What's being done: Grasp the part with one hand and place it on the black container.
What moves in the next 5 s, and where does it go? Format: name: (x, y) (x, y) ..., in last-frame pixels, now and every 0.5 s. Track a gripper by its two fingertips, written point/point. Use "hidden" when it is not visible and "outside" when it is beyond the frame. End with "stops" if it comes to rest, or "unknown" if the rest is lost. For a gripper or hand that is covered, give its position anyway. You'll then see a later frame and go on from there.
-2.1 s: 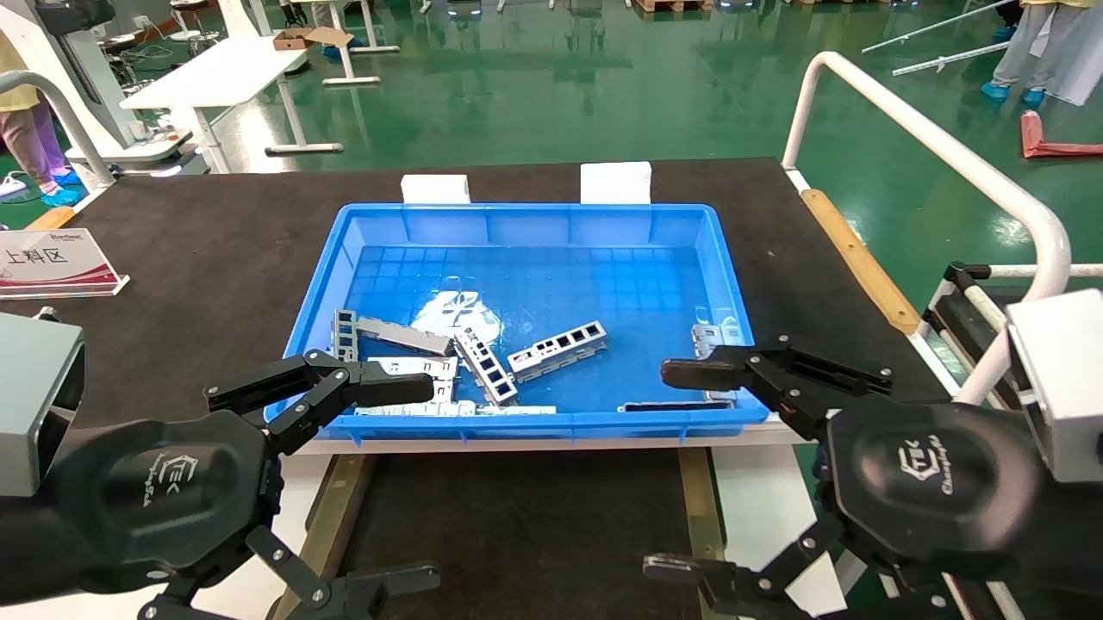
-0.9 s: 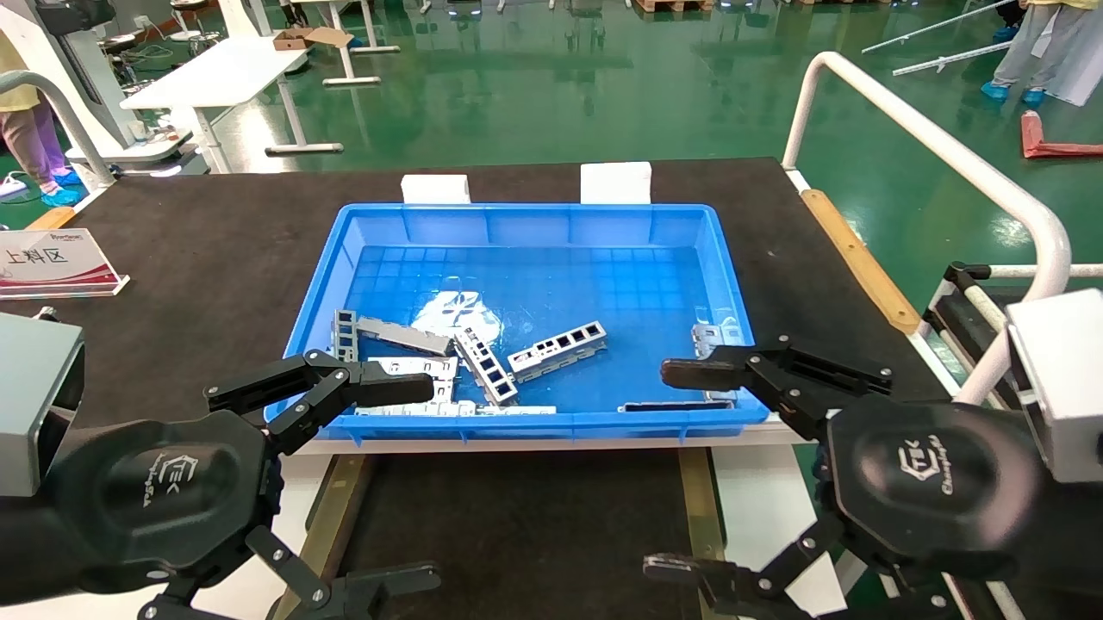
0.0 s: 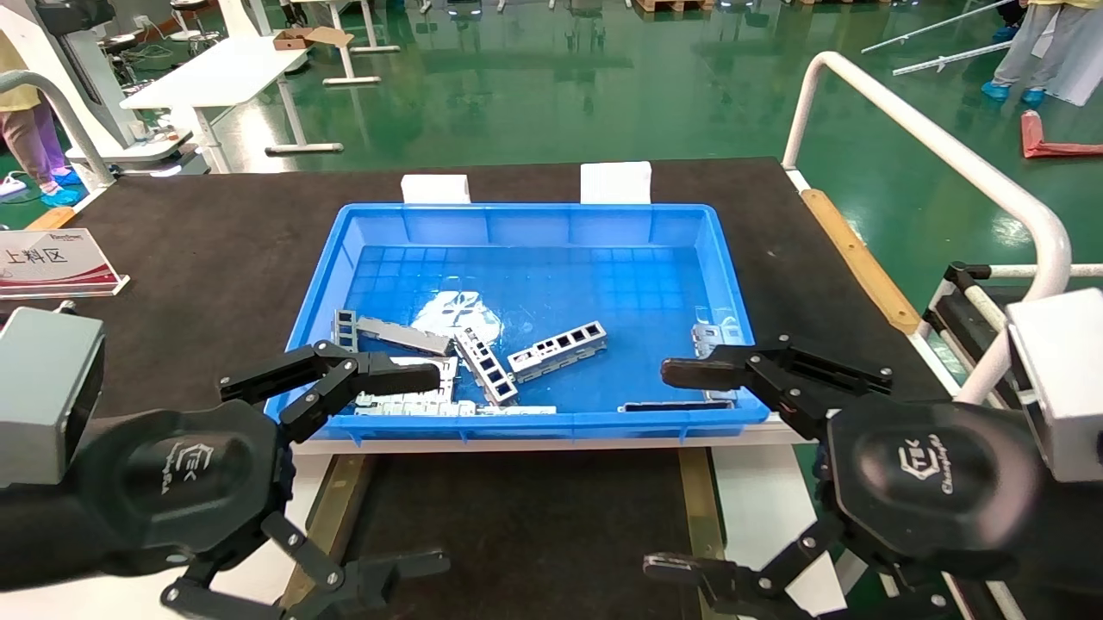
slotted metal bracket: (558, 351) (558, 351) (558, 351) (558, 351) (558, 351) (558, 351) (558, 351) (556, 349) (552, 345) (557, 313) (612, 340)
robot's left gripper: (393, 522)/(394, 370) (436, 449)/(427, 323) (513, 390)/(496, 297) (564, 348)/(536, 284) (571, 314)/(534, 263) (570, 334)/(531, 287) (561, 340)/(522, 298) (556, 337)/(526, 306) (551, 332)/(537, 318) (561, 293)/(552, 284) (616, 312)/(609, 299)
robot's right gripper: (685, 553)/(691, 400) (685, 553)/(691, 400) (685, 553)/(691, 400) (685, 553)/(691, 400) (685, 553)/(691, 400) (685, 553)/(691, 400) (683, 550)/(690, 401) (671, 529)/(678, 414) (659, 493)/(663, 440) (657, 472)/(658, 459) (657, 469)/(658, 461)

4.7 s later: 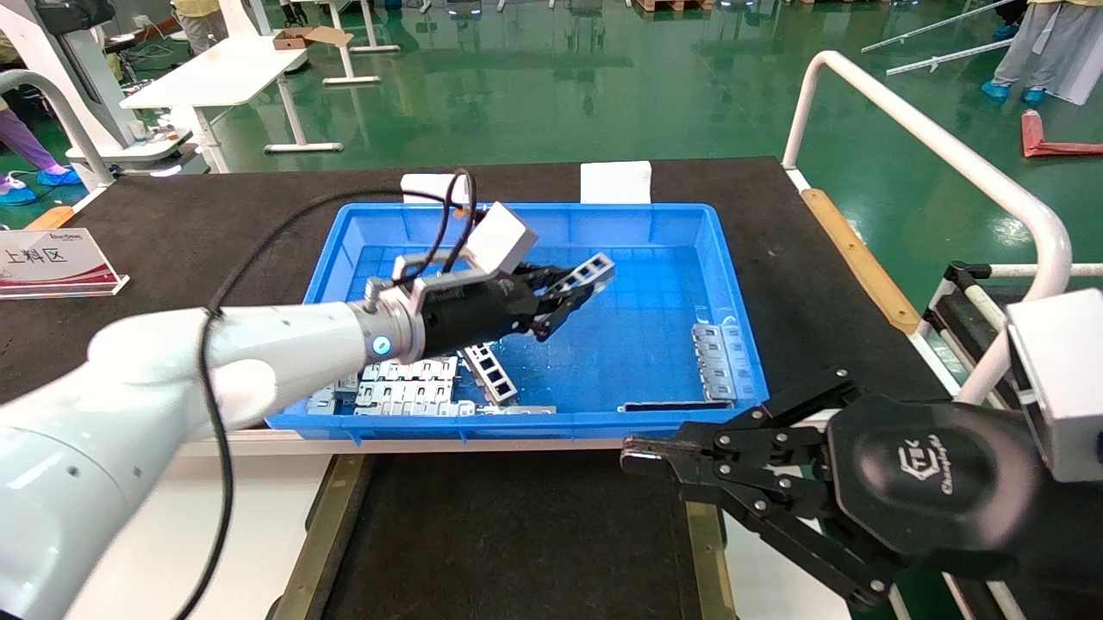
slotted metal bracket: (570, 288) (639, 375) (596, 536) (577, 543) (559, 545) (544, 524) (538, 522) (531, 529) stops
robot's left gripper: (580, 282)/(571, 272) (619, 365)/(614, 349) (578, 529)/(575, 512) (565, 577)/(557, 565) (557, 521)/(547, 517) (537, 500)/(527, 499) (529, 500)/(518, 501) (520, 511)/(510, 512) (523, 510)/(510, 513) (530, 507)/(501, 504) (511, 550)/(466, 531)
robot's right gripper: (657, 469)/(658, 461) (657, 469)/(658, 461) (657, 469)/(658, 461) (657, 469)/(658, 461) (657, 469)/(658, 461) (657, 469)/(658, 461) (657, 469)/(658, 461) (657, 469)/(658, 461) (657, 473)/(658, 457) (660, 498)/(665, 436) (673, 534)/(680, 411)

